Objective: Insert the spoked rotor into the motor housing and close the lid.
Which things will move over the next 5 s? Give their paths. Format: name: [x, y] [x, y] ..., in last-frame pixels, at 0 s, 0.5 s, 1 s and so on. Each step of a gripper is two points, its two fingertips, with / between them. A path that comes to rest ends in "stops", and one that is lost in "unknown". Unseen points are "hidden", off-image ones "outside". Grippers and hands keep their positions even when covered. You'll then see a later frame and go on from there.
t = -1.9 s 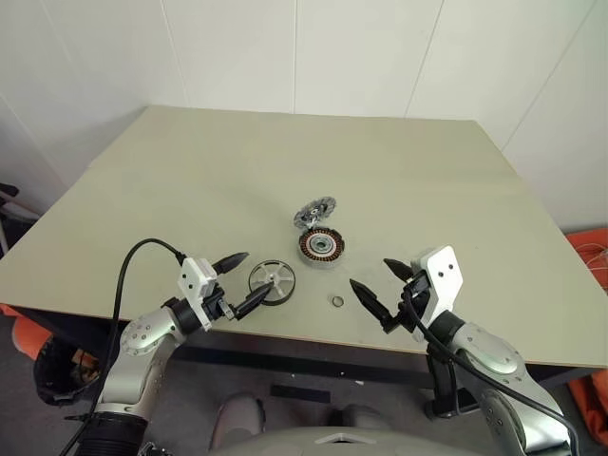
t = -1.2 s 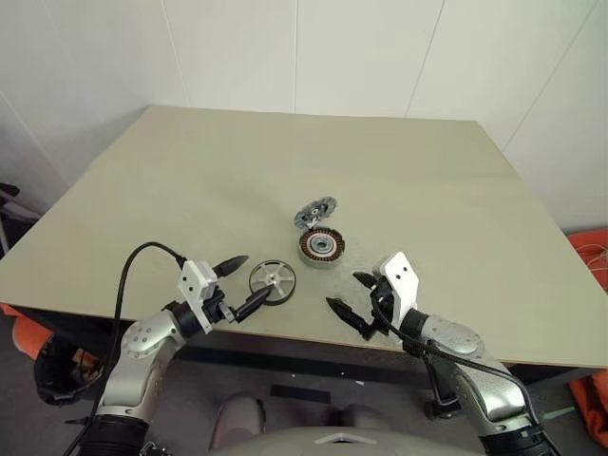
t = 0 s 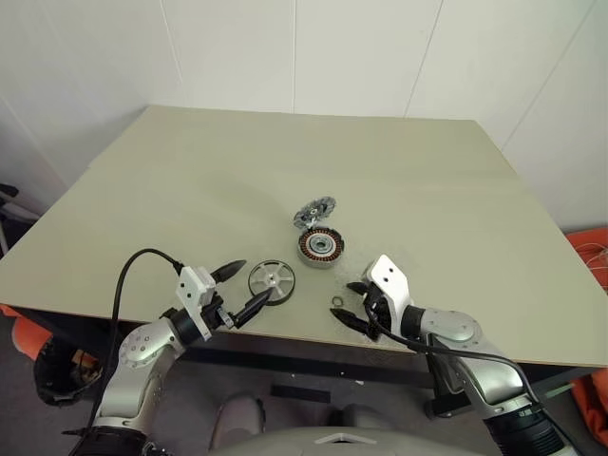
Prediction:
small metal ring: [337, 301] [338, 285] [337, 262] [328, 254] [318, 245] [316, 243] stops
right gripper: [330, 309]/[346, 285] [333, 288]/[342, 275] [332, 265]/[338, 255] [323, 256]/[329, 247] [314, 246]/[320, 239] [314, 243]/[319, 236] [316, 240]/[321, 235] [318, 237]/[322, 233] [315, 233]/[319, 228] stops

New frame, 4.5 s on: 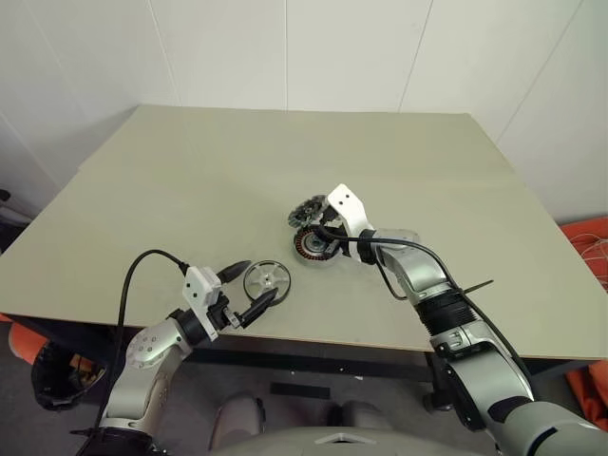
left gripper: [252, 260]/[278, 288] [251, 260]/[278, 288] [251, 260]/[278, 288] [251, 260]/[277, 288] [251, 261]/[277, 288] [251, 261]/[277, 288] [259, 268]/[271, 286] [268, 276]/[265, 284] [248, 266]/[240, 280] [243, 268]/[232, 286] [251, 273]/[240, 291]
right gripper: [313, 231]/[316, 226] [311, 234]/[316, 229] [310, 237]/[315, 232] [310, 240]/[314, 235] [316, 242]/[319, 238] [324, 244]/[327, 240] [329, 248]/[332, 245] [334, 252]/[337, 249] [335, 251]/[338, 248] stops

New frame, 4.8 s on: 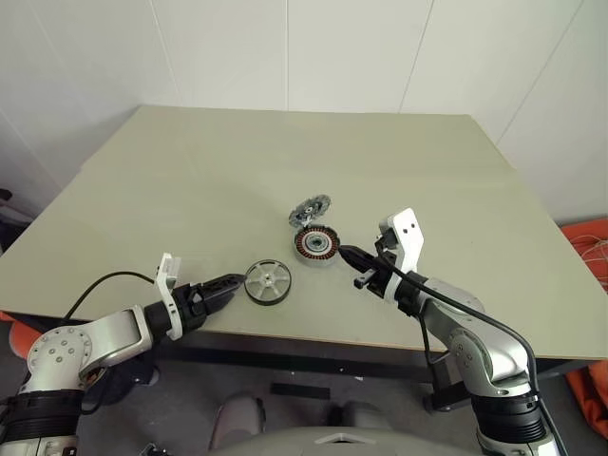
spoked rotor: [267, 282] [273, 280] [279, 277] [282, 274] [281, 271] [295, 252] [311, 243] [319, 242] stops
left gripper: [246, 276]/[235, 294] [259, 270]/[249, 287] [272, 264]/[262, 280] [278, 261]/[270, 275] [273, 264]/[270, 271] [287, 246]/[283, 252] [303, 238]/[299, 244] [313, 235]/[309, 241] [320, 233]/[316, 238] [315, 227]/[312, 235] [311, 221]/[307, 231]

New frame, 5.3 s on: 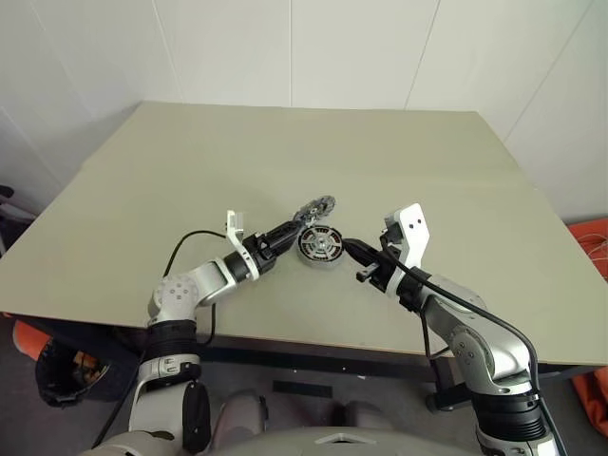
left gripper: [304, 220]/[300, 231] [305, 223]/[307, 232] [302, 230]/[306, 235] [297, 245]/[298, 248] [294, 263]/[296, 266] [296, 260]/[297, 263] [300, 254]/[302, 256] [303, 250]/[305, 253] stops
right gripper: [341, 242]/[344, 239] [334, 238]/[336, 235] [323, 236]/[326, 233] [314, 238]/[318, 234] [316, 246]/[321, 240] [320, 263]/[334, 247] [316, 275]/[334, 249] [320, 274]/[334, 242] [319, 270]/[333, 236] stops

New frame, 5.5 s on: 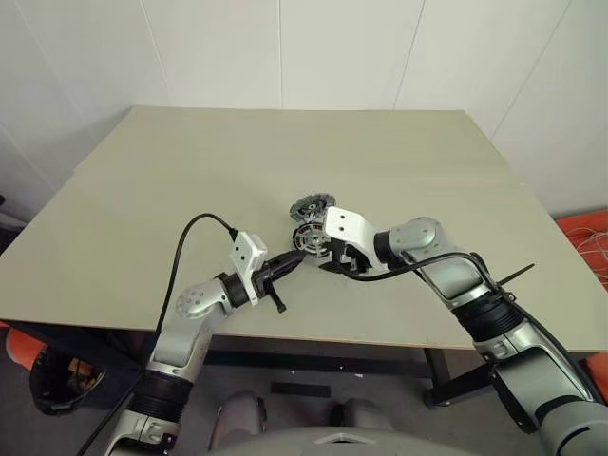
spoked rotor: [314, 239] [318, 239] [321, 239] [320, 237] [332, 259] [330, 258] [323, 250] [322, 252] stops
motor housing with copper coils: [314, 243] [318, 243] [321, 242] [320, 241] [332, 265] [330, 264] [323, 254] [322, 256] stops
grey motor lid: [313, 207] [319, 207] [326, 207] [326, 207] [347, 227] [350, 230] [345, 227] [345, 230] stops
right gripper: [318, 267]/[332, 233] [320, 265]/[331, 233] [320, 260]/[330, 231] [318, 257]/[329, 230] [328, 279]/[336, 246] [317, 273]/[326, 244] [302, 259]/[312, 236] [284, 249]/[296, 227] [261, 233]/[273, 207] [295, 137]/[317, 116] [347, 216]/[363, 209]

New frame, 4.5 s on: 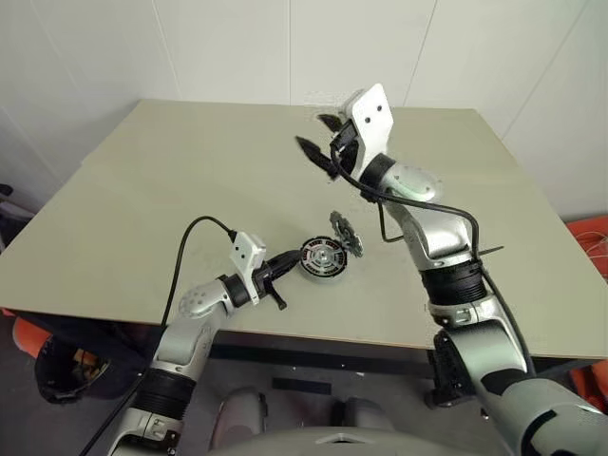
grey motor lid: [346, 234] [344, 234] [332, 237] [323, 252] stops
right gripper: [295, 137]/[317, 116] [347, 216]/[363, 209] [315, 227]/[322, 212] [306, 238]/[312, 233] [300, 248]/[305, 245] [304, 236]/[310, 225] [313, 269]/[321, 234] [314, 268]/[322, 234] [313, 267]/[318, 237] stops

